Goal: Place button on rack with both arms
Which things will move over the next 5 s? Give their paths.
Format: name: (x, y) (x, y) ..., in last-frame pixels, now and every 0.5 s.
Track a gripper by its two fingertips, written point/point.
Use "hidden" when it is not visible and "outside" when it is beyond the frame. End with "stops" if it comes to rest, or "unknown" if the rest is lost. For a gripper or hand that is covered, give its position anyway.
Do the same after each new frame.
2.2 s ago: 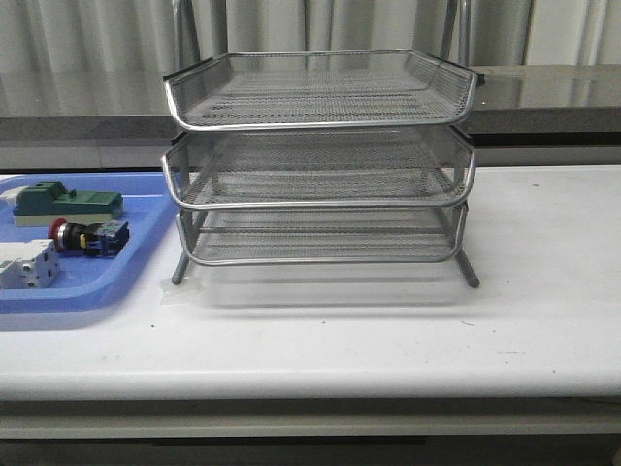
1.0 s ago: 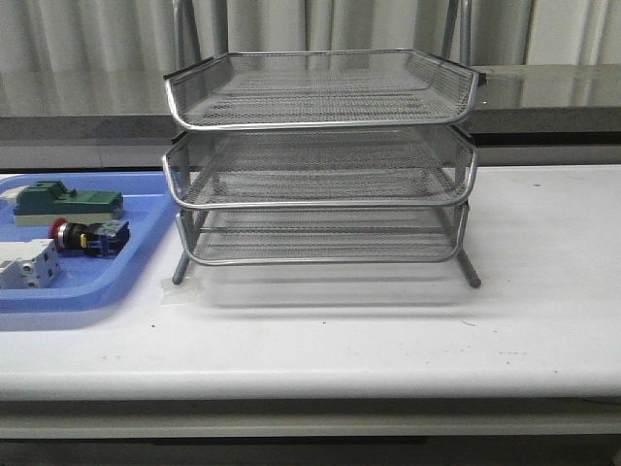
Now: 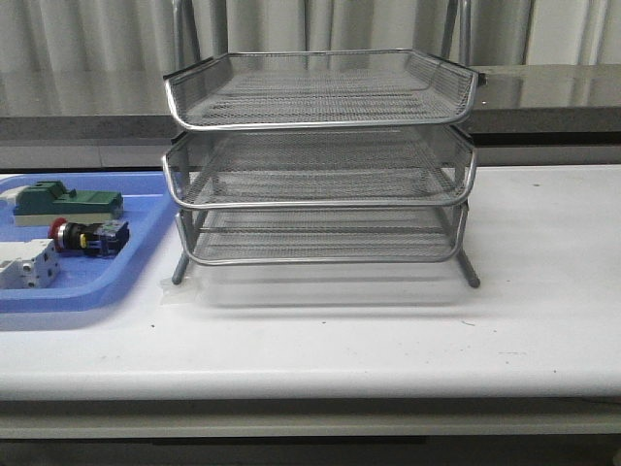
silver wire mesh tray: (319, 168) (319, 168) (319, 168) (319, 168) (319, 168) (319, 168) (319, 168) (318, 167) (319, 181) (321, 203) (323, 213)
robot's right gripper: outside (543, 136)/(596, 170) (503, 178)/(554, 209) (502, 174)/(552, 205) (481, 142)/(524, 178) (464, 169)/(501, 207) (420, 155)/(451, 191) (426, 176)/(439, 191) (433, 203)/(441, 214) (475, 256)/(486, 269) (473, 256)/(516, 296)

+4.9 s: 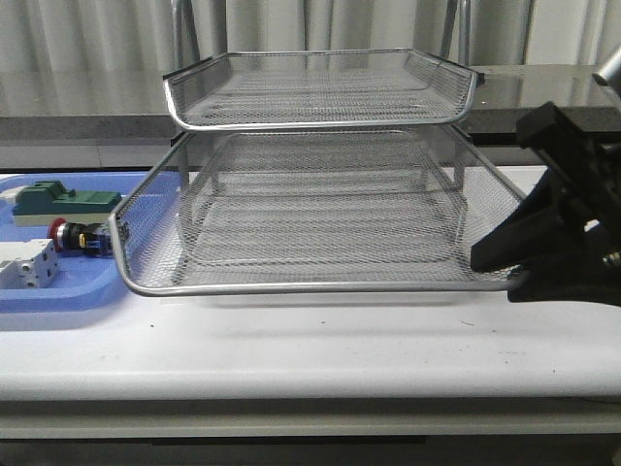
robot's right gripper: (479, 258)/(507, 286) (477, 242)/(529, 282) outside outside outside outside stops

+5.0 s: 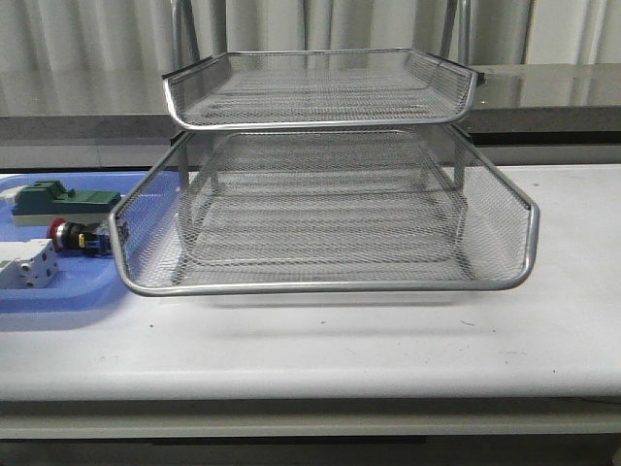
red-capped push button: (88, 238) (88, 238) (88, 238) (88, 238) (88, 238) (87, 239) (88, 228) (78, 162) (32, 87) (38, 56) (225, 101)
robot's left gripper: outside outside outside/(26, 106) (76, 179)/(88, 199) (99, 220)/(106, 241) (105, 252)/(111, 274) (110, 241)/(113, 254) (94, 174)/(99, 185) (45, 100)/(52, 111) (60, 73)/(68, 83) (263, 117)/(273, 128)

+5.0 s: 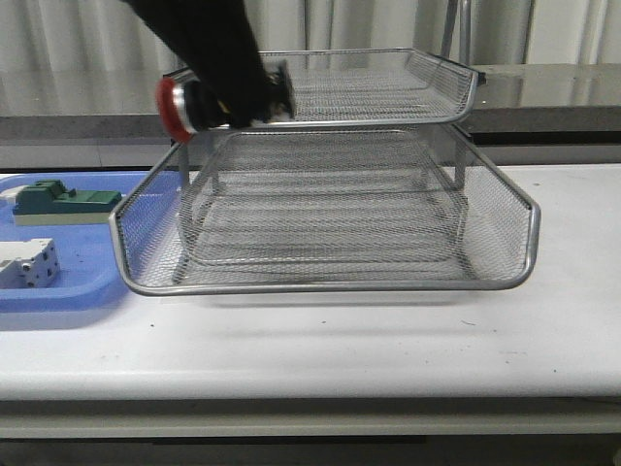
red-capped push button: (225, 101) (313, 191) (317, 205) (319, 211) stops
robot's left gripper: (263, 117)/(273, 128) (347, 202)/(362, 218) (344, 205)/(369, 230) (350, 159)/(376, 177) (272, 41)/(304, 52) outside outside outside outside stops

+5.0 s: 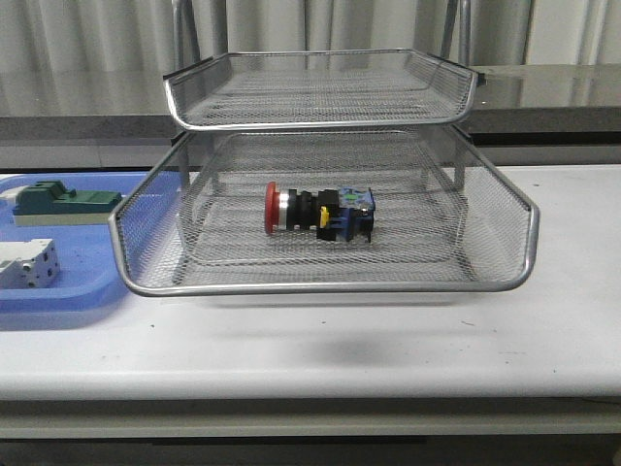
red-capped push button: (319, 212) (319, 212) (319, 212) (319, 212) (319, 209) (317, 191) (318, 164) stops
silver wire mesh tray: (323, 213) (323, 213) (323, 213) (323, 213) (323, 210) (320, 192) (319, 169) stops
robot's right gripper: outside outside outside (450, 380)/(450, 380) (374, 370)/(375, 370) (359, 304)/(359, 304) (355, 241)/(355, 241) (373, 237)/(373, 237) (426, 135)/(426, 135) outside outside

